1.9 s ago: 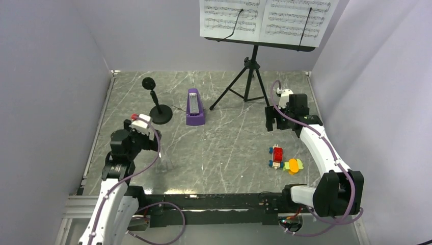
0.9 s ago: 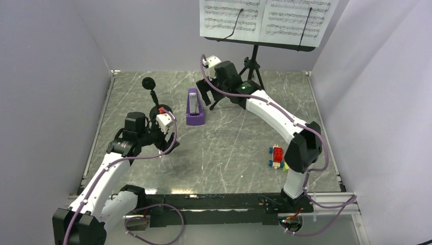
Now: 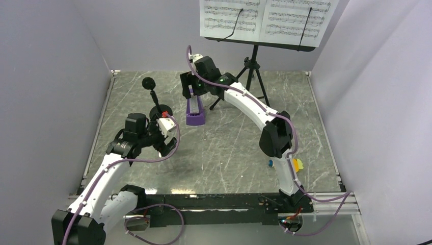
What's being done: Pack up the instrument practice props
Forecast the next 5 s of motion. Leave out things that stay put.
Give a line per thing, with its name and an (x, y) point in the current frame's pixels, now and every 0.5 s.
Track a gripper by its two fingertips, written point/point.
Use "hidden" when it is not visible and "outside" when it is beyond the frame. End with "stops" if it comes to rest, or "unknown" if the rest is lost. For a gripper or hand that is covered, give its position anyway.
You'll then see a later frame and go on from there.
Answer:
purple metronome: (195, 108) (194, 108) (196, 112) (201, 118) (202, 119) (203, 119) (204, 120) (206, 121) (203, 123) stops
robot's left gripper: (165, 129)/(176, 145) (163, 128)/(174, 145) (164, 126)/(176, 142) (169, 124)/(179, 141) (179, 114)/(186, 130) (185, 111)/(186, 112) (194, 112)/(194, 112) (197, 117)/(198, 118) (190, 117)/(191, 130) (196, 100)/(192, 117) (201, 104)/(194, 119)
robot's right gripper: (184, 94)/(199, 89) (185, 94)/(195, 91) (186, 101)/(192, 95) (188, 114)/(192, 103) (201, 96)/(213, 81) (222, 104)/(222, 104) (217, 109)/(217, 109) (206, 106)/(206, 106) (203, 108)/(207, 104) (215, 110)/(225, 100) (227, 128)/(237, 117)

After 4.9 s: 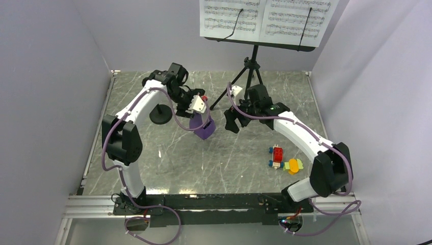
purple metronome: (202, 123) (205, 132) (205, 136) (205, 136) (205, 136) (202, 138) stops
robot's left gripper: (201, 103)/(194, 118) (204, 114)/(201, 125) (198, 121)/(200, 132) (202, 108)/(202, 127) (212, 120)/(204, 134) (205, 124)/(202, 135) (199, 121)/(199, 137) (196, 123)/(197, 134) stops
robot's right gripper: (226, 128)/(236, 116) (229, 137)/(234, 124) (221, 139)/(223, 126) (220, 143)/(221, 129) (227, 142)/(229, 127) (228, 145)/(229, 131) (219, 141)/(218, 128) (212, 137)/(212, 128) (208, 137)/(208, 129) (207, 134)/(208, 130) (206, 132)/(207, 131)

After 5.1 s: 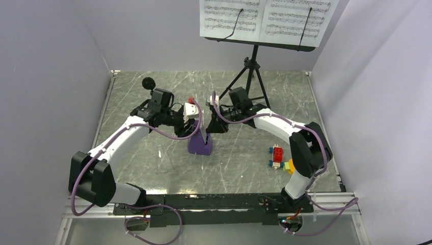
purple metronome: (199, 139) (199, 139) (199, 139) (198, 139) (198, 139) (198, 137) (198, 132) (197, 128) (197, 123) stops
robot's left gripper: (196, 124)/(197, 134) (196, 124)/(197, 134) (196, 124)/(197, 134) (194, 120)/(197, 138) (191, 117)/(194, 136) (199, 116)/(198, 133) (202, 110)/(200, 125) (200, 112)/(199, 126) (199, 98)/(201, 117) (169, 106)/(172, 128) (160, 145)/(153, 163)
robot's right gripper: (206, 132)/(206, 131) (204, 133)/(204, 131) (203, 135)/(203, 133) (204, 136)/(204, 125) (210, 132)/(212, 121) (226, 126)/(229, 115) (230, 125)/(233, 114) (228, 122)/(231, 112) (227, 121)/(230, 111) (229, 119)/(233, 108) (230, 124)/(234, 112)

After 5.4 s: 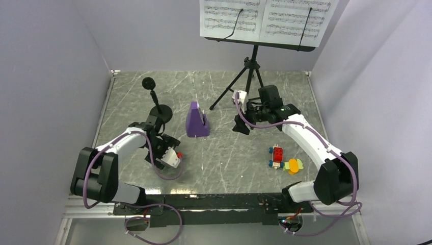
clear plastic metronome cover: (165, 158) (177, 156) (185, 156) (187, 156) (199, 158) (208, 158) stops
robot's left gripper: (170, 146)/(160, 162) (194, 146)/(186, 161) (174, 138)/(171, 154) (175, 147)/(173, 158) (196, 150)/(193, 159) (193, 129)/(197, 146) (161, 129)/(177, 140) (138, 123)/(159, 125) stops
robot's right gripper: (233, 130)/(237, 118) (234, 131)/(238, 120) (234, 134)/(238, 122) (234, 134)/(238, 122) (236, 136)/(240, 124) (232, 146)/(233, 131) (209, 160)/(209, 145) (198, 162)/(202, 149) (200, 161)/(204, 150) stops

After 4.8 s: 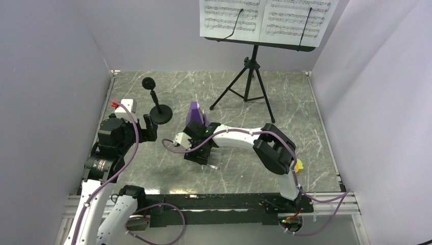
clear plastic metronome cover: (207, 158) (208, 159) (229, 145) (218, 101) (203, 68) (201, 69) (206, 74) (216, 87) (225, 97) (224, 101) (224, 113)
robot's left gripper: (135, 124)/(156, 124) (136, 124)/(157, 126) (153, 124)/(167, 139) (176, 100)/(187, 120) (195, 82)/(209, 100) (183, 75)/(202, 88) (179, 74)/(198, 86) (185, 98)/(194, 116) (191, 98)/(195, 113) (193, 107)/(194, 119) (197, 111)/(197, 120)
robot's right gripper: (201, 164)/(203, 152) (202, 163)/(204, 153) (222, 150)/(225, 141) (210, 93)/(217, 84) (198, 73)/(206, 66) (196, 71)/(204, 64) (197, 72)/(205, 65) (214, 78)/(219, 68) (221, 100)/(224, 88) (221, 105)/(223, 92) (222, 115)/(223, 104)

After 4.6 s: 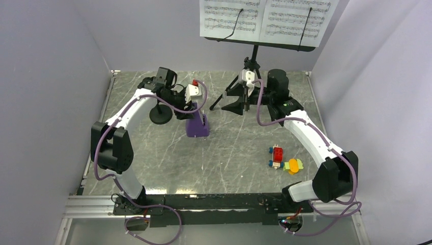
purple metronome: (197, 122) (203, 130) (206, 134) stops
clear plastic metronome cover: (223, 103) (224, 118) (223, 127) (218, 127) (217, 127) (216, 128) stops
robot's left gripper: (193, 107)/(194, 118) (200, 114)/(200, 124) (205, 119)/(204, 129) stops
robot's right gripper: (222, 107)/(223, 95) (222, 121)/(222, 110) (220, 132)/(220, 121) (215, 128)/(216, 117) (214, 130)/(214, 118) (213, 132)/(214, 121) (212, 132)/(212, 121) stops

